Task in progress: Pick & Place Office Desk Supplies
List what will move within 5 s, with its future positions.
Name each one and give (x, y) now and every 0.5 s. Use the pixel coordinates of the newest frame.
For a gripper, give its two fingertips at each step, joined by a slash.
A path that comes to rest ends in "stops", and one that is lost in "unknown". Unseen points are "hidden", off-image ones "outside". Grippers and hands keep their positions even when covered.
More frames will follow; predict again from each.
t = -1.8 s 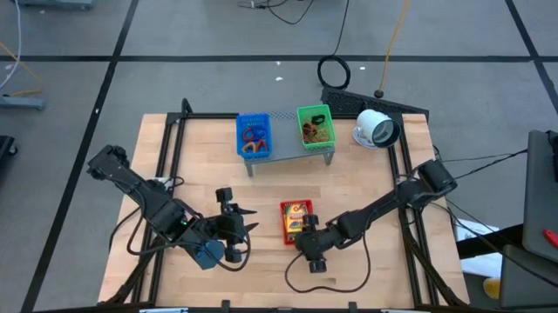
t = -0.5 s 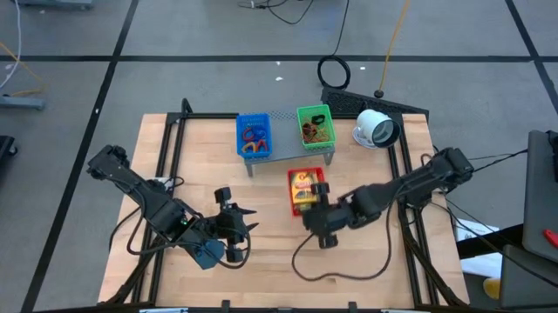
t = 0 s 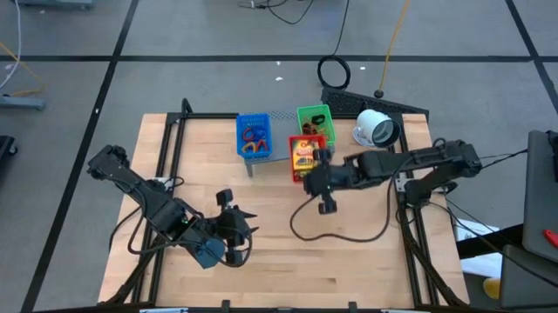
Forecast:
red basket with crayon box: (308, 158) (303, 147) (302, 140) (297, 142) (293, 145) stops
robot's right gripper: (307, 182)/(307, 182) (304, 170)/(304, 170) (300, 165)/(300, 165) (296, 166)/(296, 166) (293, 169)/(293, 169) (292, 167)/(292, 167) (291, 170)/(291, 170) (288, 173)/(288, 173) (290, 170)/(290, 170) (290, 171)/(290, 171) (290, 165)/(290, 165)

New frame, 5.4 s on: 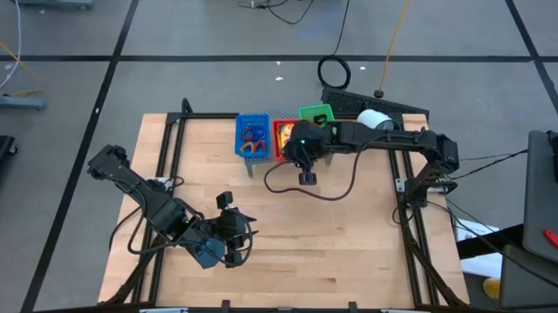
robot's left gripper: (257, 220)/(259, 231) (257, 220)/(259, 231) (257, 220)/(259, 231) (257, 221)/(259, 232) (257, 221)/(259, 232) (257, 222)/(259, 232) (257, 222)/(259, 232) (257, 223)/(259, 233) (259, 229)/(259, 240) (236, 249)/(234, 259) (242, 236)/(242, 246)
robot's right gripper: (289, 161)/(289, 161) (288, 160)/(288, 160) (285, 158)/(285, 158) (285, 157)/(285, 157) (282, 158)/(282, 152) (283, 156)/(284, 142) (284, 151)/(285, 138) (284, 158)/(284, 145) (295, 212)/(291, 195) (328, 262)/(324, 245) (344, 253)/(339, 238)

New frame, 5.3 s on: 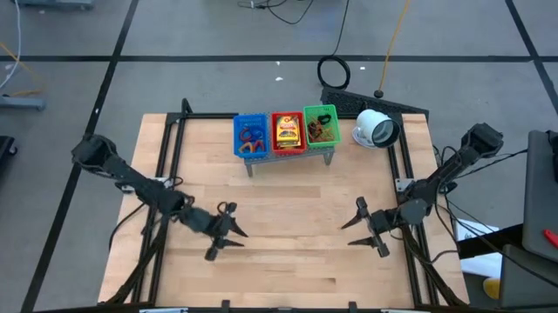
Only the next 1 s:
robot's left gripper: (248, 239)/(245, 248) (245, 223)/(241, 230) (245, 203)/(240, 210)
robot's right gripper: (348, 245)/(342, 231) (343, 220)/(339, 207) (338, 204)/(335, 193)

